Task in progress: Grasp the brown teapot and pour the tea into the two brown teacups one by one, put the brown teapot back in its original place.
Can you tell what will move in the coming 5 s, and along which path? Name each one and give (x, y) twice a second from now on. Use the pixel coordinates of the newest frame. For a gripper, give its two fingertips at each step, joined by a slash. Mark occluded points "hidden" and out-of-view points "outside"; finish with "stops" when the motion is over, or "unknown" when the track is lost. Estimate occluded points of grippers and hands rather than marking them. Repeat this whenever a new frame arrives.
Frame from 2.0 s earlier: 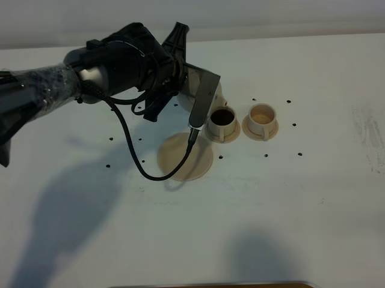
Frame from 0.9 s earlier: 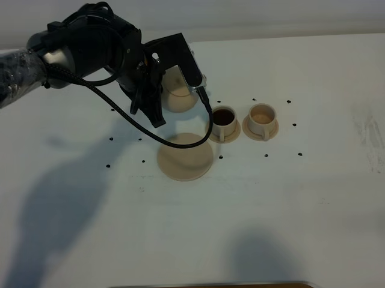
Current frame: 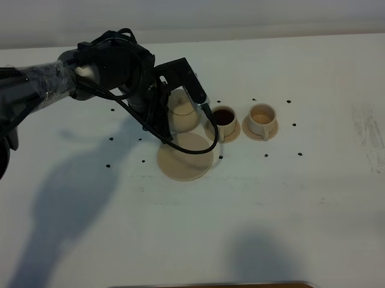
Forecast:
brown teapot: (182, 111) (183, 90) (200, 64) (229, 67) (236, 72) (242, 78) (243, 78) (241, 79) (240, 80) (239, 81) (244, 77)
black robot gripper: (162, 121)/(168, 126) (161, 98)/(166, 103) (174, 61)/(175, 68) (203, 61)/(203, 68) (211, 64)/(210, 71) (219, 66)/(216, 73) (221, 65)/(218, 72) (222, 64)/(218, 71) (223, 64)/(218, 70) (224, 63)/(218, 69) (228, 59)/(223, 65)

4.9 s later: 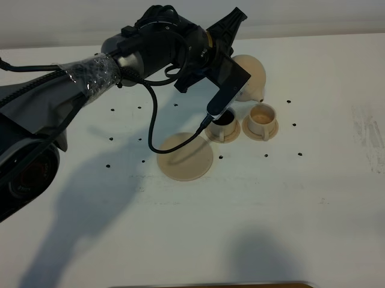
black robot gripper: (228, 59)/(223, 65) (230, 59)/(225, 65) (233, 59)/(227, 65) (235, 59)/(229, 64) (236, 59)/(230, 64) (237, 58)/(231, 63) (238, 58)/(232, 62) (239, 58)/(232, 62) (240, 57)/(234, 61) stops

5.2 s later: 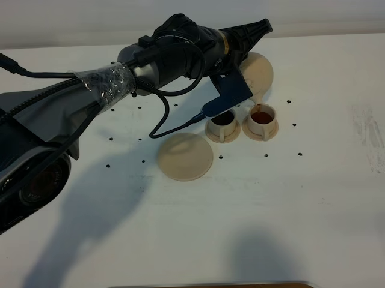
brown teapot: (251, 76) (254, 76) (254, 76) (255, 75) (256, 75) (258, 75) (258, 75) (259, 75) stops
black robot gripper: (242, 56)/(236, 61) (246, 56)/(239, 61) (247, 56)/(240, 61) (248, 55)/(241, 59) (249, 55)/(243, 59) (250, 55)/(244, 59) (251, 55)/(244, 59) (252, 55)/(245, 59) stops

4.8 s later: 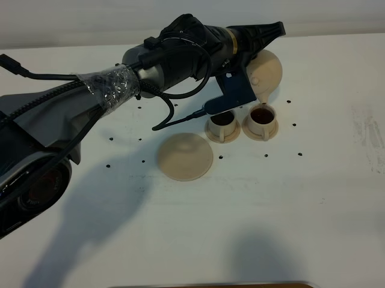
brown teapot: (260, 73) (262, 74) (262, 79) (272, 61) (274, 71) (293, 98) (290, 117) (289, 133) (291, 141) (294, 129) (256, 117)
black robot gripper: (254, 53)/(247, 57) (254, 54)/(247, 58) (248, 59)/(242, 65) (248, 48)/(245, 56) (247, 70)/(249, 78) (269, 108)/(274, 114) (268, 130)/(274, 136) (269, 147)/(275, 152) (272, 155)/(278, 159) (274, 142)/(280, 147) (234, 132)/(241, 136)

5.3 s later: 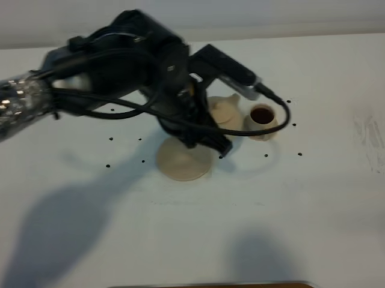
brown teapot: (221, 118) (185, 138) (171, 136) (175, 144) (178, 151) stops
black robot gripper: (199, 134)/(205, 139) (162, 157)/(169, 161) (150, 158)/(157, 161) (155, 164)/(162, 167) (158, 168)/(166, 172) (155, 168)/(169, 175) (152, 169)/(171, 177) (115, 141)/(137, 149) (20, 117)/(45, 122) outside outside

